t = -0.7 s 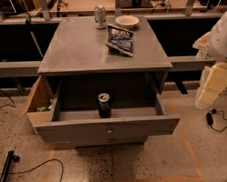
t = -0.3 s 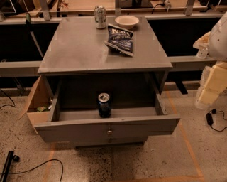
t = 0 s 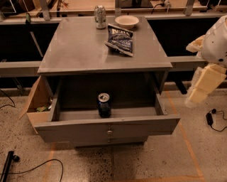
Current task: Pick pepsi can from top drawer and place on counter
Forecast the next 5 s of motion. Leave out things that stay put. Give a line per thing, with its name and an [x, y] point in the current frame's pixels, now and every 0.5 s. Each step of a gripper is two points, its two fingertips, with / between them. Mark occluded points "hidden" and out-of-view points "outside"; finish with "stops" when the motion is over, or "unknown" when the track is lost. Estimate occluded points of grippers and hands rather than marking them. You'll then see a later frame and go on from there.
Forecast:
blue pepsi can: [104, 105] [104, 105] [104, 105] [104, 105] [104, 105] [104, 105] [104, 105] [103, 106] [100, 108] [103, 106] [111, 101]
robot gripper: [189, 104]/[187, 48] [150, 104]/[158, 61] [125, 105]/[139, 70] [107, 107]/[124, 77] [88, 109]/[110, 84] [88, 111]/[110, 88] [88, 113]/[110, 92] [88, 113]/[106, 97] [92, 112]/[97, 103] [95, 108]/[100, 101] [103, 102]/[108, 93]

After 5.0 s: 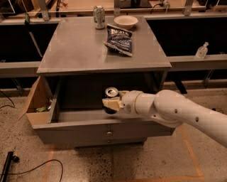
blue pepsi can: [111, 101] [127, 89] [142, 78] [137, 65] [137, 51] [137, 38] [127, 36] [116, 39] [107, 43] [103, 47] [105, 52]
robot gripper: [103, 102]/[108, 93] [118, 91]/[124, 81] [133, 80]/[140, 69] [130, 68]/[136, 56] [132, 54]/[137, 42] [132, 41]/[137, 29] [122, 38]/[126, 27] [112, 40]/[115, 29] [103, 44]/[106, 34] [97, 48]/[101, 35] [98, 52]/[105, 32]

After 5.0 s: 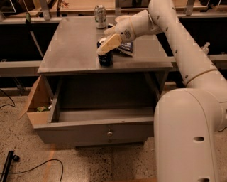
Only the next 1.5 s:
robot gripper: [98, 52]/[105, 32] [112, 58]/[122, 39] [127, 64]/[140, 46] [136, 68]/[151, 51]

